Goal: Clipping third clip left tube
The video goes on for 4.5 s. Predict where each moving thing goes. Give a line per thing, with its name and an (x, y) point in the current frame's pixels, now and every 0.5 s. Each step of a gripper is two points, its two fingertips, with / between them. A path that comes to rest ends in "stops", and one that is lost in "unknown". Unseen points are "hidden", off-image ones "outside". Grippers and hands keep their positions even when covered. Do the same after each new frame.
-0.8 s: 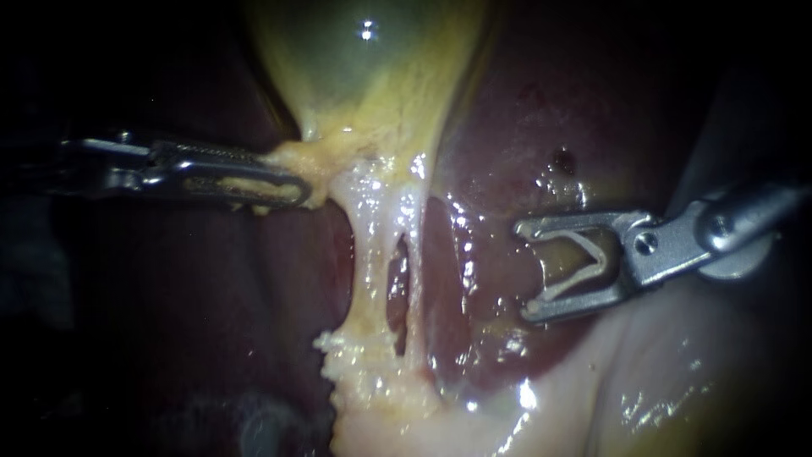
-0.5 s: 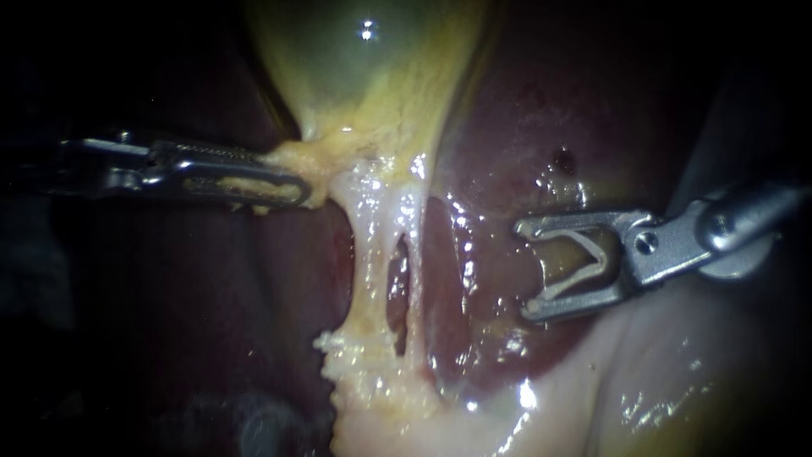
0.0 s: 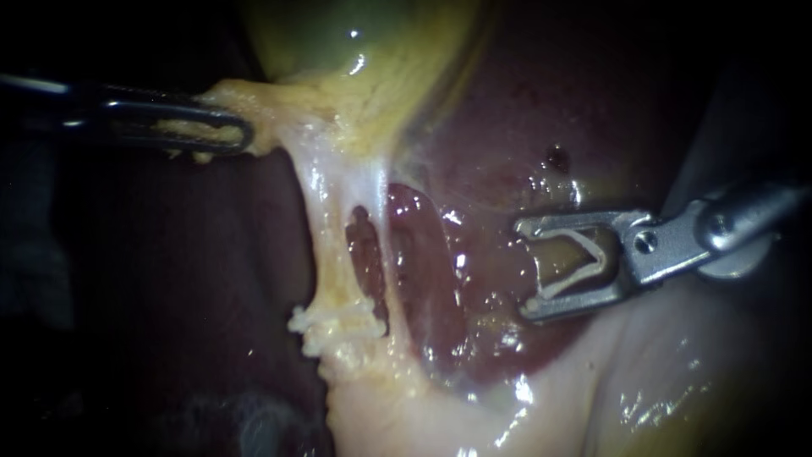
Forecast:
white surgical clip: (566, 267) (507, 266) (439, 262) (400, 260) (382, 256) (360, 252) (335, 249) (311, 246) (315, 246) (319, 246)
right gripper: (515, 226)/(523, 314) (463, 229)/(461, 312) (400, 228)/(389, 304) (365, 230)/(348, 297) (351, 229)/(333, 290) (327, 225)/(310, 284) (297, 223)/(283, 279) (266, 220)/(256, 274) (270, 228)/(263, 266) (274, 235)/(270, 258)

